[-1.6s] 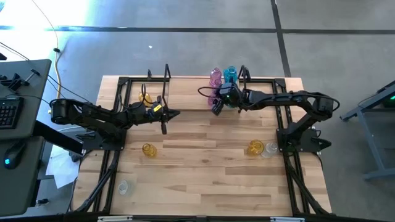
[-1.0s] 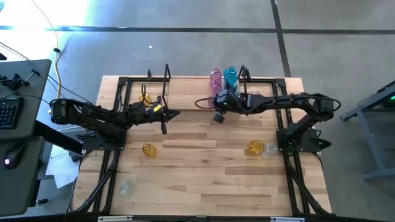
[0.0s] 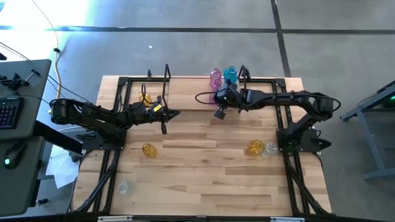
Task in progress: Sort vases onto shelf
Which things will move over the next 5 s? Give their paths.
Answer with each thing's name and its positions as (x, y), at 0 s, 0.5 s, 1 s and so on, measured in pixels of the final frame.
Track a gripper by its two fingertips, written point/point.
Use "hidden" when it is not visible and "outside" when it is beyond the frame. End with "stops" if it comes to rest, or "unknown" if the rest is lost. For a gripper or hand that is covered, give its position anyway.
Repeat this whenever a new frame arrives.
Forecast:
robot's right gripper: (215, 99)/(216, 98) (217, 104)/(218, 103) (219, 102)/(219, 101) (225, 101)/(225, 100) (234, 95)/(235, 95) (235, 94)/(235, 94) (234, 95)/(235, 94) (234, 94)/(234, 93) (238, 97)/(239, 96) (237, 96)/(237, 96) (228, 102)/(228, 102)

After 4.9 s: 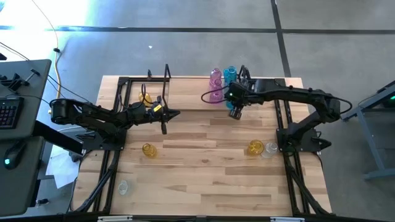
amber glass vase: (149, 150) (149, 150) (149, 150) (149, 150) (149, 150) (149, 150) (150, 152) (161, 141) (179, 121) (193, 102) (196, 97)
robot's left gripper: (181, 112)/(181, 112) (176, 110)/(176, 110) (172, 117)/(172, 117) (158, 137)/(158, 138) (146, 142)/(146, 148) (146, 140)/(146, 146) (145, 147)/(145, 150) (156, 139)/(156, 139) (177, 114)/(177, 114) (191, 96)/(191, 96) (193, 93)/(193, 93)
robot's right gripper: (233, 101)/(233, 101) (209, 117)/(209, 117) (205, 125)/(205, 125) (205, 125)/(205, 125) (206, 126)/(206, 126) (207, 127)/(207, 127) (207, 127)/(207, 127) (208, 128)/(208, 128) (212, 130)/(212, 130) stops

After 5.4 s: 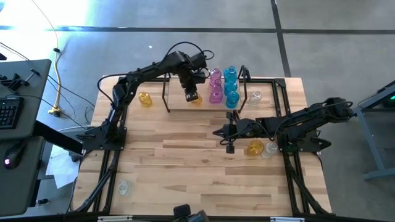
robot's left gripper: (193, 93)/(193, 94) (193, 91)/(194, 94) (196, 85)/(197, 89) (202, 92)/(202, 92) (182, 93)/(182, 93) (171, 89)/(171, 89) stops
robot's right gripper: (213, 133)/(213, 133) (213, 133)/(213, 133) (213, 134)/(213, 134) (211, 130)/(211, 130) (193, 115)/(193, 115) (188, 107)/(188, 107) (196, 97)/(196, 97) (191, 97)/(191, 97) (194, 92)/(194, 92) (196, 82)/(196, 81) (196, 85)/(196, 85)

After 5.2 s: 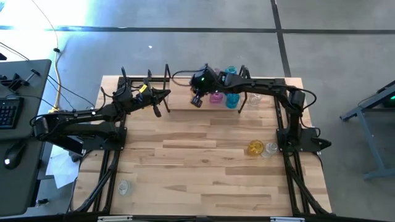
amber glass vase: (197, 93) hidden hidden hidden (201, 89) hidden hidden hidden hidden (202, 81) (202, 80)
robot's right gripper: (191, 90)/(191, 89) (192, 93)/(192, 93) (194, 88)/(194, 88) (203, 89)/(203, 89) (204, 88)/(204, 88) (199, 91)/(199, 91) (200, 86)/(200, 86) (201, 84)/(201, 84) (206, 87)/(206, 87) (204, 83)/(204, 83) (203, 82)/(203, 82)

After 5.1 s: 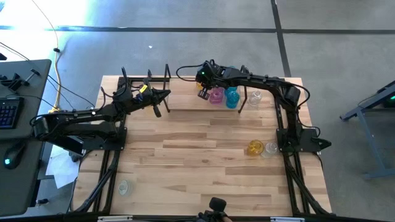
round amber glass vase: (256, 147) (256, 147) (256, 147) (256, 147) (256, 147) (256, 147) (256, 147) (256, 147) (253, 148) (247, 147) (231, 138)
robot's right gripper: (203, 82)/(203, 82) (204, 80)/(204, 80) (203, 80)/(203, 80) (196, 89)/(196, 89) (195, 118)/(195, 118) (238, 137)/(239, 135) (256, 138)/(260, 134) (258, 143)/(261, 139) (255, 145)/(258, 140) (250, 143)/(251, 143) (236, 135)/(236, 135)

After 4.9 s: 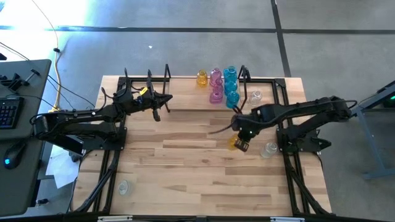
round amber glass vase: (235, 142) (214, 120) (200, 105) (201, 99) (201, 97) (201, 97) (201, 96) (201, 96) (201, 96) hidden hidden
robot's right gripper: (239, 138)/(240, 137) (218, 116)/(219, 116) (203, 101)/(203, 100) (203, 94)/(203, 94) (204, 92)/(204, 92) (203, 92)/(203, 91) (201, 91)/(202, 87) (201, 86)/(202, 81) (200, 94)/(200, 94) (198, 106)/(198, 106) (199, 101)/(199, 101)

